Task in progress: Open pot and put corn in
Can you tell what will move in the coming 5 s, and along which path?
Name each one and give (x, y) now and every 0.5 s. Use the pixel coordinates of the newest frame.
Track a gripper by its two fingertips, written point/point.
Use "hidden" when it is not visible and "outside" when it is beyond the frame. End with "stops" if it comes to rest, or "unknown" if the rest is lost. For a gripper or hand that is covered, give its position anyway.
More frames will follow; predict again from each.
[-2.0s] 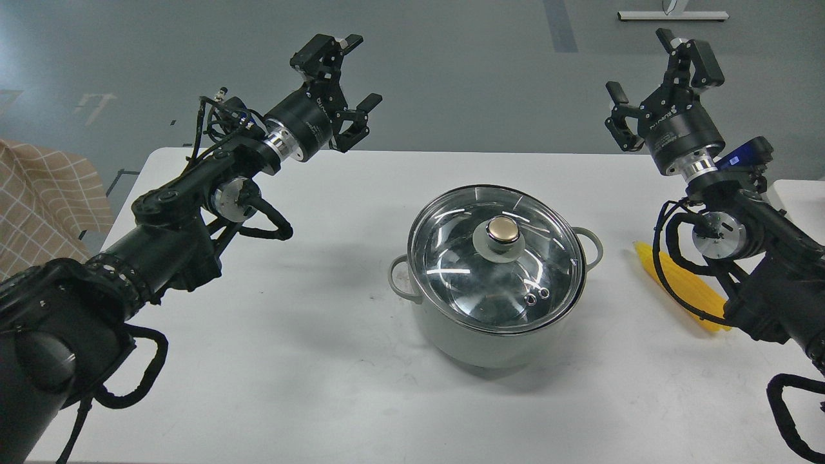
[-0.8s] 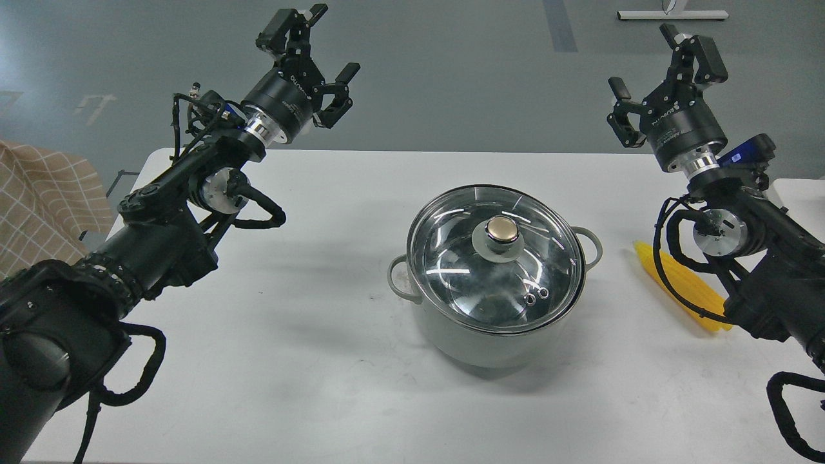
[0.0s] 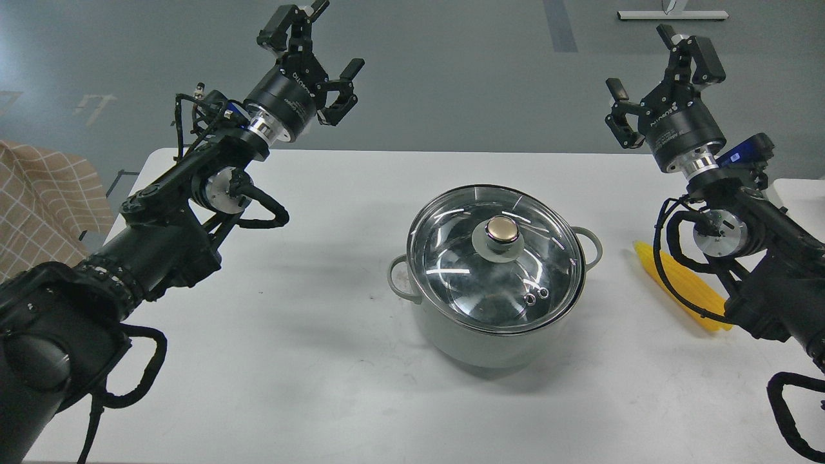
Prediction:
glass pot lid: (496, 258) (496, 258) (496, 258) (496, 258) (496, 258) (496, 258) (496, 258) (439, 235) (342, 196) (270, 202) (233, 249)
robot's left gripper: (322, 4)/(357, 58) outside/(363, 54) outside (507, 32)/(469, 20) (538, 212)/(512, 154) (523, 245)/(498, 195) (518, 250)/(498, 215) (514, 226)/(512, 222) (407, 129)/(404, 124) (276, 182)/(272, 177) (235, 232)/(227, 225)
robot's right gripper: (661, 33)/(613, 81) (660, 34)/(611, 82) (667, 37)/(619, 85) (669, 43)/(621, 91) (675, 71)/(628, 117) (681, 81)/(634, 126) stops

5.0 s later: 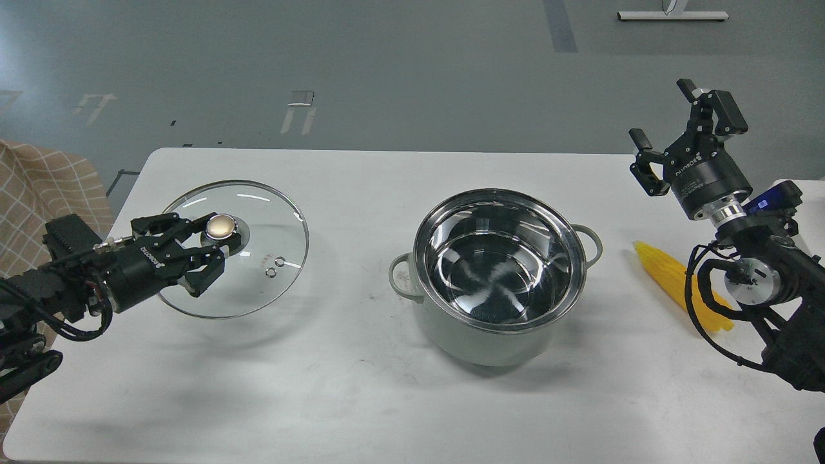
glass pot lid: (233, 249) (233, 265) (232, 278) stops
yellow corn cob: (685, 286) (685, 286) (685, 286) (685, 286) (685, 286) (685, 286) (685, 286) (685, 286) (687, 281) (652, 140) (530, 199)
robot's left gripper: (235, 231)/(228, 224) (239, 249)/(228, 242) (240, 267)/(218, 251) (248, 277)/(214, 252) (203, 101)/(168, 97) outside outside outside outside outside/(328, 0) outside/(331, 3)
robot's right gripper: (682, 86)/(636, 131) (677, 90)/(632, 135) (678, 91)/(632, 136) (678, 90)/(632, 135) (706, 65)/(660, 113) (676, 78)/(696, 108) (696, 254)/(743, 244) (666, 297)/(702, 285) (681, 292)/(681, 292) (655, 158)/(655, 158) (521, 208)/(521, 208)

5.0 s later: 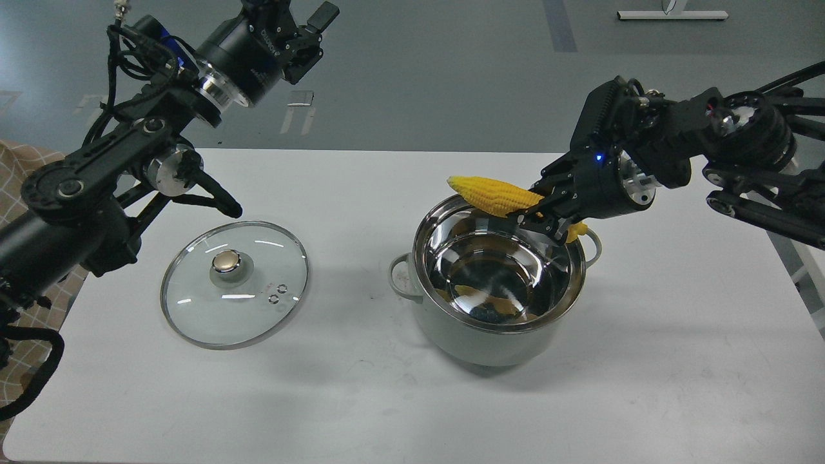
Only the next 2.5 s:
yellow corn cob: (518, 206) (508, 238) (497, 270) (494, 281) stops
robot's left gripper: outside/(331, 3) outside/(330, 3) outside/(328, 2) outside/(319, 7) outside/(306, 41) (295, 36)/(326, 89)
robot's right gripper: (519, 217)/(519, 217) (510, 278)/(519, 253) (508, 290)/(525, 242) (496, 119)/(534, 103) (604, 1)/(604, 52) (660, 32)/(622, 84)

